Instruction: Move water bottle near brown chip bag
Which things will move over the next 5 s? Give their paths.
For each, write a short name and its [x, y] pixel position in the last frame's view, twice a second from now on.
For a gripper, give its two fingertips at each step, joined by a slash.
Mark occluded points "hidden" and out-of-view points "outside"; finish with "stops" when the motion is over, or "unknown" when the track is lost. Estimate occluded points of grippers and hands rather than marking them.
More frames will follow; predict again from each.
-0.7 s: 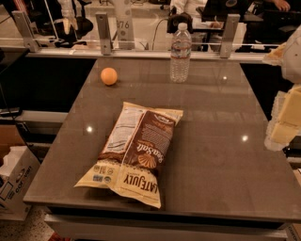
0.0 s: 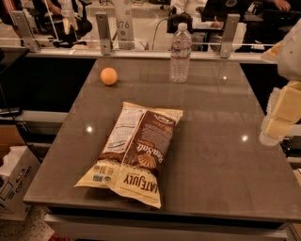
robot gripper: [268, 141]/[263, 56] [252, 125]/[257, 51] [237, 110]/[251, 46] [223, 95]/[242, 41] [211, 83]/[232, 37] [199, 74]/[221, 34] [193, 66]/[215, 31] [186, 60]/[207, 28] [179, 56]/[200, 27] [173, 55]/[194, 27] [172, 55]/[187, 34]

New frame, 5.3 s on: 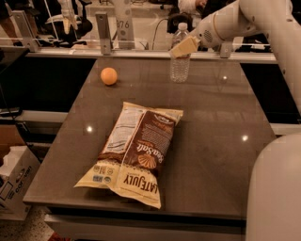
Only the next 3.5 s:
clear plastic water bottle: [181, 54] [182, 54] [179, 58] [173, 63] [168, 70] [163, 76] [162, 76] [159, 83]
robot gripper: [172, 54]/[182, 40] [174, 52]/[180, 42] [171, 56]/[177, 46] [166, 62]/[172, 51] [161, 68]/[167, 57] [156, 74]/[163, 63] [156, 75]/[162, 64] [157, 87]/[173, 53]

